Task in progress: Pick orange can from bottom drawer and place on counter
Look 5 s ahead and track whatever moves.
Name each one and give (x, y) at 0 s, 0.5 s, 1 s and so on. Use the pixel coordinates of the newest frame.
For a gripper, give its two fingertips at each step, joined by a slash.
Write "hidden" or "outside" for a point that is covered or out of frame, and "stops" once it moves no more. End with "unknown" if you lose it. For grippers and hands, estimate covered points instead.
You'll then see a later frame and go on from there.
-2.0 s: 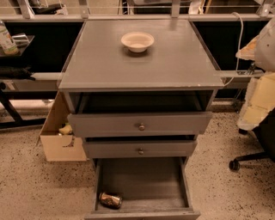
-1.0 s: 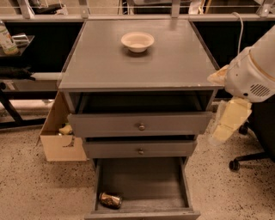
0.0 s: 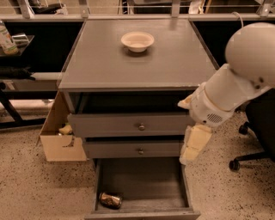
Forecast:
robot gripper: (178, 104)/(184, 162) (165, 121)/(173, 175) (153, 138)/(161, 188) (142, 142)/(150, 189) (138, 145)/(148, 190) (130, 154)/(141, 195) (122, 163)/(132, 203) (120, 164)/(128, 205) (118, 165)/(125, 208) (117, 168)/(122, 211) (119, 172)/(121, 213)

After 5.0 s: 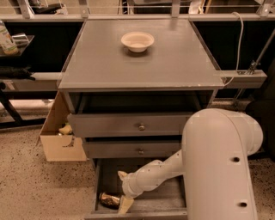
robot gripper: (119, 172)/(121, 213) (115, 174)/(116, 214) (113, 175)/(112, 214) (113, 176)/(110, 213) (113, 176)/(110, 214) (113, 175)/(109, 212) (113, 173)/(109, 209) (112, 173)/(108, 208) (112, 174)/(107, 208) (109, 176)/(106, 209) (108, 177)/(105, 210)

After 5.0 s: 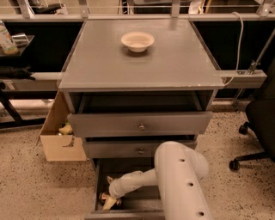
orange can: (110, 200) (110, 200) (110, 199) (111, 196) (113, 195) (116, 193) (114, 192) (115, 192) (118, 190) (126, 180) (135, 171)
robot gripper: (108, 177)/(105, 210) (106, 185)/(104, 207) (105, 189)/(104, 205) (105, 187)/(104, 204) (107, 186)/(105, 203) (109, 183)/(108, 201) (107, 182)/(107, 201) (106, 181)/(107, 202) (108, 179)/(110, 200) (117, 169)/(119, 190) (125, 160)/(128, 182)

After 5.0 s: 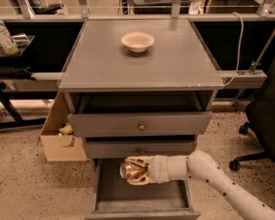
orange can: (135, 171) (134, 168) (136, 162) (138, 156) (140, 150) (157, 132) (172, 117) (172, 116) (178, 105) (184, 92) (188, 83)
robot gripper: (125, 160)/(128, 182) (124, 157)/(128, 180) (124, 151)/(129, 175) (125, 144)/(131, 169) (126, 137)/(134, 164) (141, 120)/(150, 147) (156, 105)/(164, 132) (156, 104)/(164, 131) (162, 92)/(168, 118) (170, 79)/(172, 103) (175, 70)/(174, 91)

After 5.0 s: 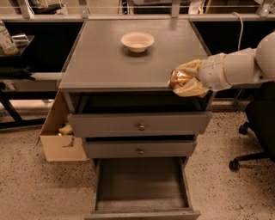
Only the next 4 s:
orange can: (188, 83) (188, 79) (188, 73) (188, 66) (186, 62) (183, 61) (180, 59) (180, 62) (180, 65)
robot gripper: (175, 70)/(174, 91) (176, 66)/(174, 87) (177, 60)/(174, 79) (178, 53)/(173, 69) (177, 50)/(172, 65) (175, 49)/(169, 63) (173, 47)/(167, 61) (182, 42)/(168, 65) (192, 37)/(168, 69)

